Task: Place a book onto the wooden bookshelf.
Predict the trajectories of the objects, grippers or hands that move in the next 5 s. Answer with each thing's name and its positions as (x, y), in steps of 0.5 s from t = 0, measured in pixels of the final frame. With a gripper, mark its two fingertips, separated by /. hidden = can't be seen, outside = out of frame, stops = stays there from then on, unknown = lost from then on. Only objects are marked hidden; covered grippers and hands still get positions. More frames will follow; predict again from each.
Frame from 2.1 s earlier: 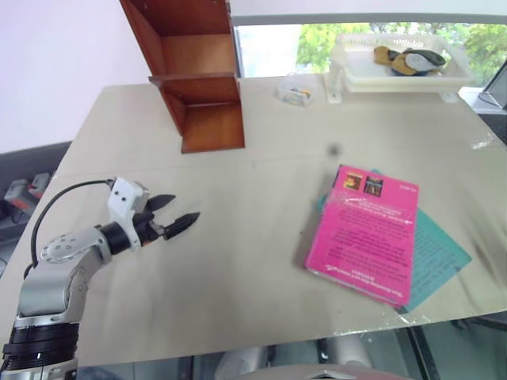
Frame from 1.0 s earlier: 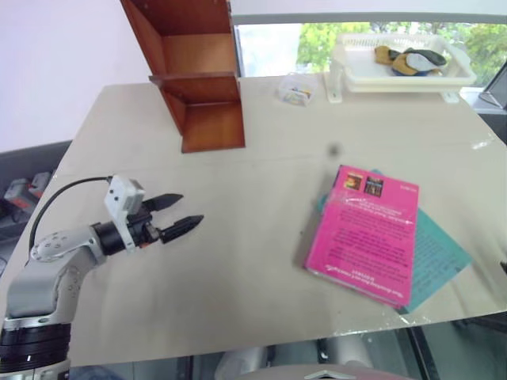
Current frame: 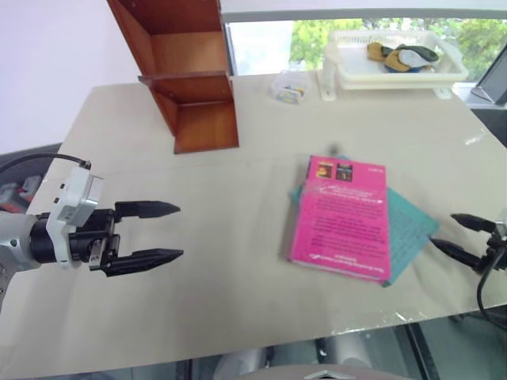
pink book: (342, 216) (313, 204) (304, 202) (308, 202) (314, 203) (314, 203) (351, 137) (398, 57) (353, 31) (285, 5) (220, 41)
teal book: (364, 216) (336, 203) (327, 201) (330, 202) stops
left gripper: (181, 209)/(184, 252) (180, 207)/(185, 249) (193, 203)/(199, 239) (229, 200)/(233, 220) (272, 207)/(269, 211) (294, 203)/(285, 208) (315, 158)/(308, 154) (341, 101)/(334, 87) (313, 44)/(310, 24) (253, 16)/(252, 0) (201, 53)/(200, 32)
right gripper: (451, 215)/(429, 238) (398, 202)/(383, 232) (414, 210)/(400, 245) (465, 224)/(450, 265) (486, 218)/(469, 270) (500, 226)/(478, 276) (504, 208)/(483, 253) (505, 182)/(486, 222) outside outside outside

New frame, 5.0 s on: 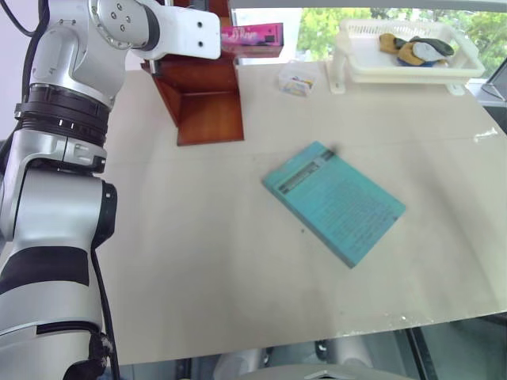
pink book: (220, 41) (221, 54) (221, 54) (221, 54) (221, 54) (221, 54) (219, 54) (217, 53) (209, 53) stops
left gripper: (201, 53)/(200, 32) (193, 65)/(192, 32) (167, 84)/(162, 24) (168, 83)/(162, 25) (178, 80)/(174, 24) (188, 76)/(186, 22) (181, 72)/(180, 28) (173, 66)/(173, 36) (154, 63)/(155, 36) (138, 59)/(142, 32) (143, 58)/(147, 31)

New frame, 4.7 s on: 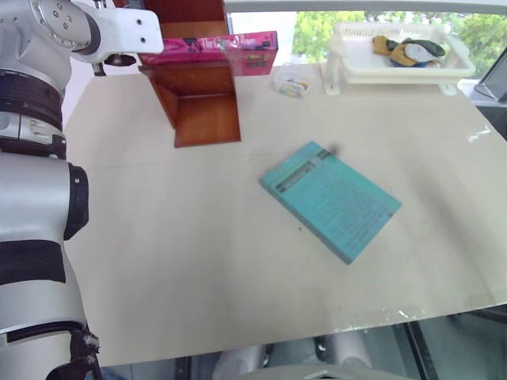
pink book: (210, 54) (211, 54) (212, 54) (212, 54) (207, 53) (199, 54) stops
left gripper: (137, 59)/(141, 32) (148, 58)/(152, 31) (158, 56)/(162, 30) (165, 54)/(170, 29) (158, 52)/(164, 28) (147, 62)/(153, 28) (134, 74)/(140, 24) (143, 85)/(139, 25) (165, 118)/(161, 77) (184, 164)/(188, 160) (200, 203)/(212, 226)

